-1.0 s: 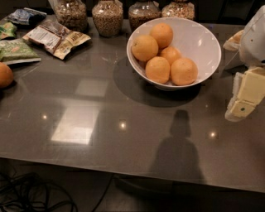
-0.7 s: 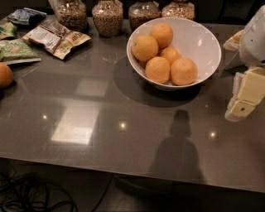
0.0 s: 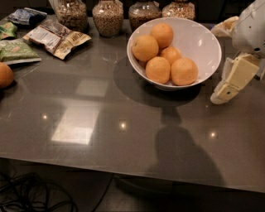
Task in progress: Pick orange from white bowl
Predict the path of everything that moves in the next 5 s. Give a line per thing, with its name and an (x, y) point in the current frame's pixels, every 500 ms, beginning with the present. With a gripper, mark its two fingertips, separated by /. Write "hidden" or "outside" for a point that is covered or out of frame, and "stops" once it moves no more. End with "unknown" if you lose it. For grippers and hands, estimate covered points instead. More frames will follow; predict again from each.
robot gripper: (214, 100)/(212, 31) (204, 90)/(201, 23) (193, 80)/(191, 14) (182, 70)/(178, 8) (169, 62)/(163, 5) (156, 52)/(150, 10) (149, 46)/(145, 18) (146, 47)/(143, 21) (144, 49)/(142, 24) (143, 53)/(143, 27) (142, 57)/(144, 30)

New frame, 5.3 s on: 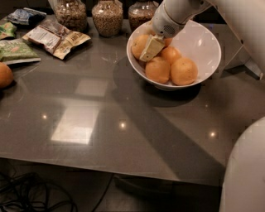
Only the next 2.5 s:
orange: (145, 48) (145, 47) (145, 46) (145, 46) (146, 45) (148, 42)
robot gripper: (142, 59)/(144, 32) (141, 59)/(145, 32) (141, 58)/(145, 32) (141, 58)/(145, 32) (142, 58)/(146, 31) (144, 55)/(148, 27)

